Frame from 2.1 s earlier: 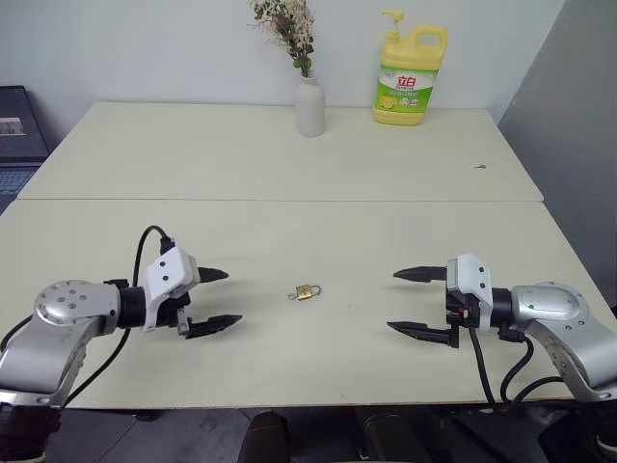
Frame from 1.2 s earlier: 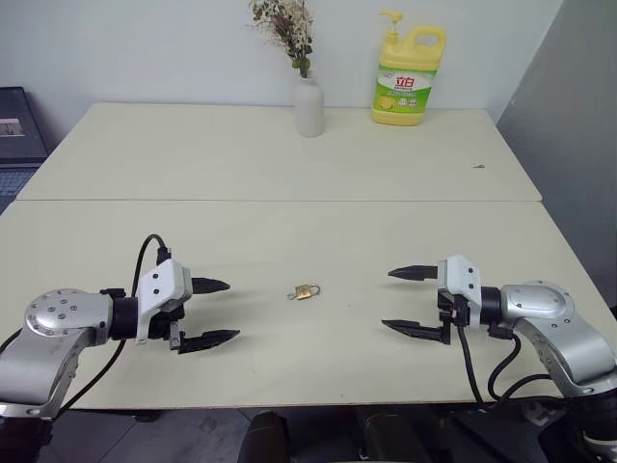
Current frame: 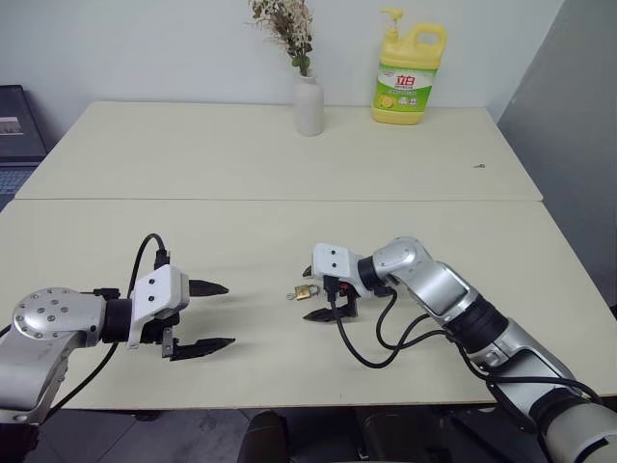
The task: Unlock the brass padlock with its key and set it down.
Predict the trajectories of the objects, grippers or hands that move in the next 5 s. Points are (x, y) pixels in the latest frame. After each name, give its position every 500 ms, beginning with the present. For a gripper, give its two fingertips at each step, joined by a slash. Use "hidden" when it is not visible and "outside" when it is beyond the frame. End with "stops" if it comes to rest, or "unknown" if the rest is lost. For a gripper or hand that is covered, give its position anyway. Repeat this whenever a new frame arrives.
brass padlock: (308, 291) (304, 291) (313, 286) (351, 276) (360, 258) (361, 236) (355, 224) (350, 227) (348, 229) stops
small silver key: (292, 296) (290, 295) (299, 287) (334, 276) (342, 258) (343, 235) (335, 221) (332, 225) (329, 227) stops
left gripper: (229, 291)/(236, 340) (233, 288)/(238, 336) (240, 279)/(247, 325) (270, 251)/(282, 289) (301, 253)/(310, 281) (300, 247)/(311, 273) (311, 219)/(325, 245) (318, 214)/(330, 241) (325, 216)/(333, 234) (332, 225)/(334, 228) (331, 226)/(333, 229)
right gripper: (303, 275)/(303, 317) (296, 275)/(295, 310) (307, 279)/(306, 294) (343, 267)/(342, 284) (351, 248)/(351, 267) (353, 225)/(352, 244) (347, 211)/(346, 231) (343, 214)/(342, 235) (341, 217)/(339, 237) stops

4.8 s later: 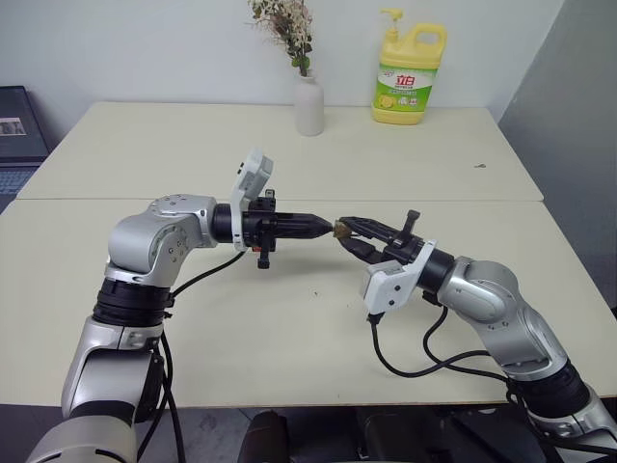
left gripper: (332, 226)/(334, 229) (331, 226)/(332, 230) (330, 227)/(331, 231) (329, 228)/(330, 231) (312, 218)/(322, 247) (322, 220)/(330, 241) (332, 221)/(337, 235) (339, 223)/(343, 231) (339, 224)/(343, 231) (335, 224)/(339, 231) (335, 228)/(339, 237)
right gripper: (339, 218)/(337, 238) (338, 219)/(336, 239) (337, 219)/(335, 240) (337, 220)/(335, 241) (342, 216)/(340, 237) (342, 216)/(340, 237) (341, 215)/(340, 237) (340, 215)/(339, 236) (341, 215)/(337, 239) (389, 229)/(382, 264) (363, 215)/(361, 220)

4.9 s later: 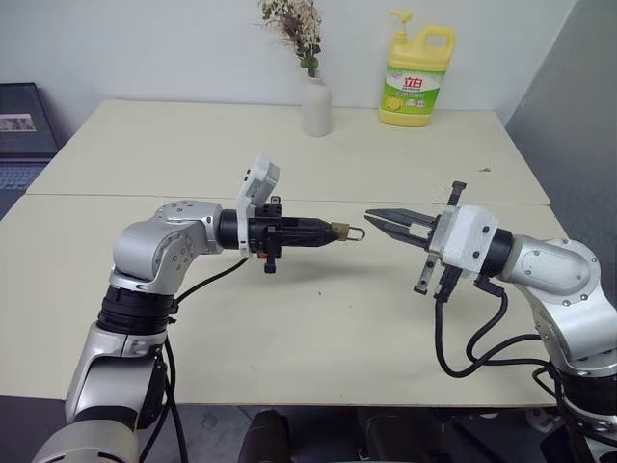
brass padlock: (346, 232) (349, 235) (348, 239) (346, 244) (345, 246) (345, 247) (336, 251) (323, 265) (315, 282) (308, 286) (306, 286)
small silver key: (325, 231) (329, 233) (327, 236) (325, 239) (324, 240) (324, 240) (317, 246) (306, 261) (301, 281) (294, 290) (292, 292)
left gripper: (335, 228)/(338, 236) (337, 231)/(341, 239) (336, 233)/(340, 242) (335, 236)/(339, 245) (334, 237)/(338, 247) (334, 237)/(339, 247) (326, 243)/(331, 252) (315, 258)/(319, 265) (310, 277)/(313, 283) (293, 269)/(304, 286) (269, 265)/(279, 299)
right gripper: (365, 211)/(363, 216) (354, 231)/(352, 236) (355, 240)/(354, 244) (357, 248)/(355, 252) (359, 258)/(357, 261) (358, 264)/(357, 267) (369, 252)/(366, 284) (378, 241)/(374, 303) (375, 260)/(374, 321) (375, 268)/(376, 329) (375, 265)/(376, 322)

